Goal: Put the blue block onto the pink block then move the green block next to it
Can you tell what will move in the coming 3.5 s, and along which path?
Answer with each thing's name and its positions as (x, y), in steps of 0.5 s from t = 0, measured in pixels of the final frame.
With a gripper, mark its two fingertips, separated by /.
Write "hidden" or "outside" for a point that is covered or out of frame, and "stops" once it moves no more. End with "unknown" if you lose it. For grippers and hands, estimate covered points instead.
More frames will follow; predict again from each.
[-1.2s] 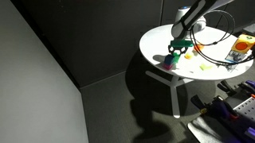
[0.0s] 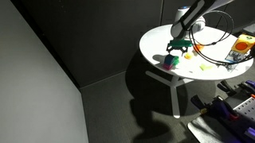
gripper: (181, 56)/(170, 55) (180, 53)/(169, 52) (181, 50)/(169, 49) (189, 48)/(176, 48) (198, 44)/(184, 46) (201, 37)/(187, 38) (204, 30)/(190, 32) (209, 27)/(194, 29)

